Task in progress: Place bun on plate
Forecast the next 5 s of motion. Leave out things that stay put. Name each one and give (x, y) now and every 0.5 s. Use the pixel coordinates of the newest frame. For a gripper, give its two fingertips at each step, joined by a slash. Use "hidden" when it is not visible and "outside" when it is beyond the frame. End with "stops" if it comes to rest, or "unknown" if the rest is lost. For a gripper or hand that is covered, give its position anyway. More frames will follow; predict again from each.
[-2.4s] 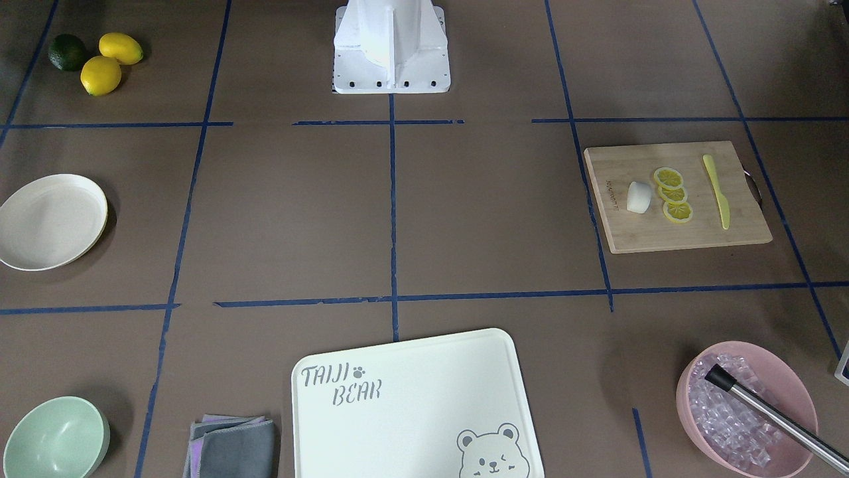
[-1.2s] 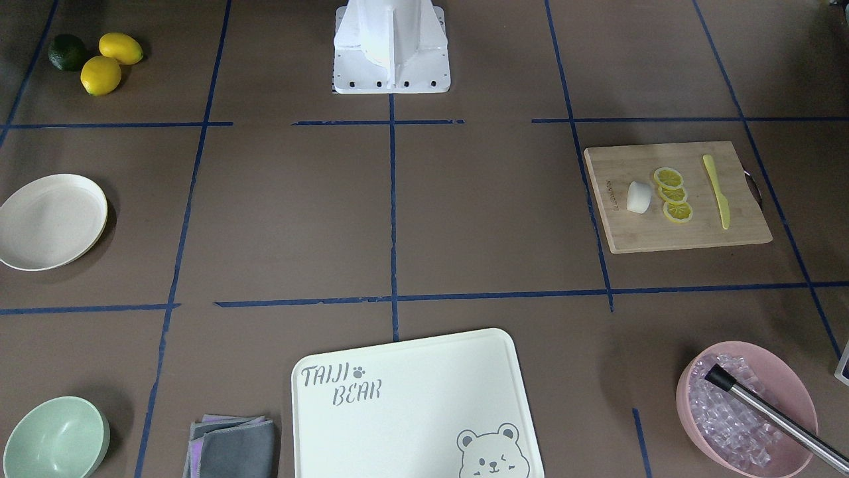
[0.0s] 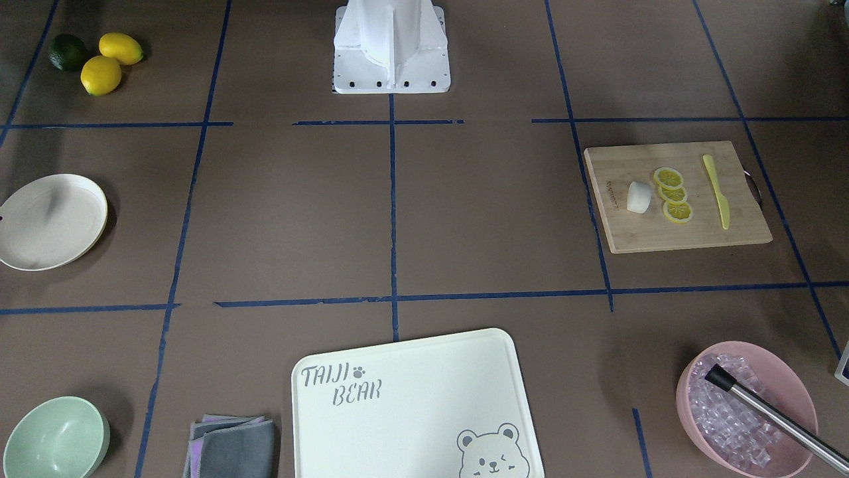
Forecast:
round cream plate: (50, 222) (50, 222) (50, 222) (61, 220) (80, 216) (103, 212) (233, 210) (353, 209) (368, 215) (383, 220) (393, 224)
robot's left gripper: outside/(847, 151) outside/(847, 150) outside/(848, 150) outside/(848, 149) outside/(848, 149) outside/(848, 149) outside/(847, 146) outside/(846, 145) outside/(846, 145) outside/(845, 145) outside/(821, 144)
robot's right gripper: outside (31, 217)/outside (28, 213)/outside (22, 214)/outside (15, 215)/(12, 215) (52, 206)/(50, 206) (188, 195)/(187, 195) (306, 200)/(304, 200) (343, 212)/(342, 212) (348, 210)/(340, 209) (278, 202)/(247, 194)

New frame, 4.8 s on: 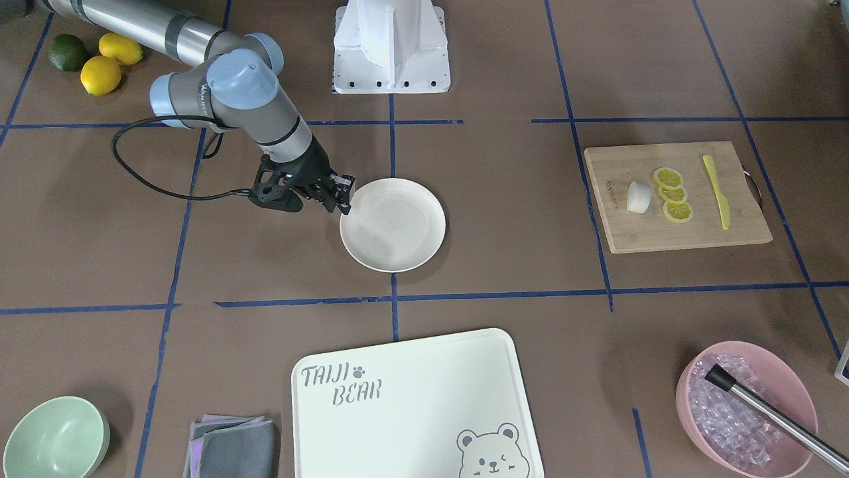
small white bun: (639, 198) (639, 198) (639, 198) (639, 198) (639, 198) (630, 198) (600, 201) (535, 193) (428, 178) (387, 194) (385, 209)
robot's left gripper: outside/(839, 142) (793, 161)/(747, 147) (687, 179)/(643, 167) (661, 187)/(617, 178) (657, 200)/(615, 191) (651, 203)/(616, 195) (627, 201)/(617, 199) (526, 194)/(521, 193) (419, 175)/(412, 174) (385, 199)/(378, 199) (387, 210)/(379, 211)
robot's right gripper: (321, 207)/(298, 203) (165, 199)/(124, 190) (61, 188)/(15, 187) (55, 186)/(9, 185) stops

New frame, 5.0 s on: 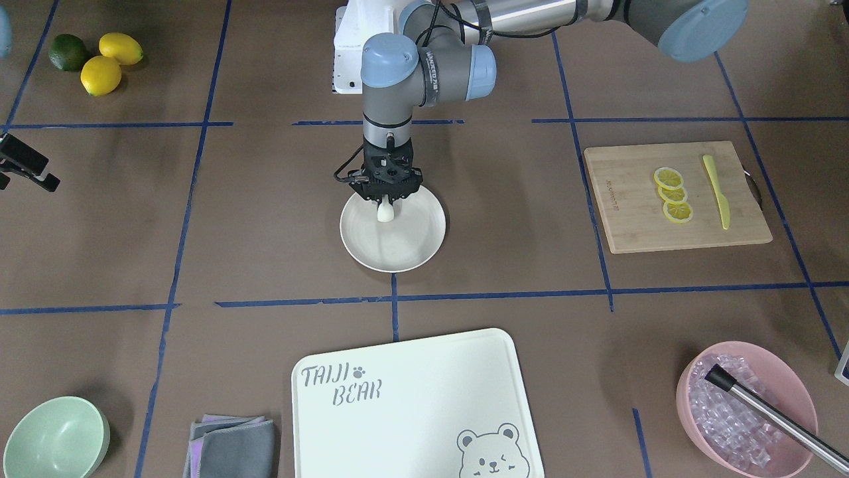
robot's left gripper: (387, 210)/(379, 211) (391, 214)/(379, 215) (406, 210)/(367, 212) (426, 192)/(380, 192) (559, 177)/(508, 168) (771, 175)/(718, 161) outside outside stops
robot's right gripper: (53, 187)/(7, 185) (54, 187)/(7, 185) (54, 188)/(7, 186) (51, 188)/(5, 185) outside outside outside outside outside outside outside

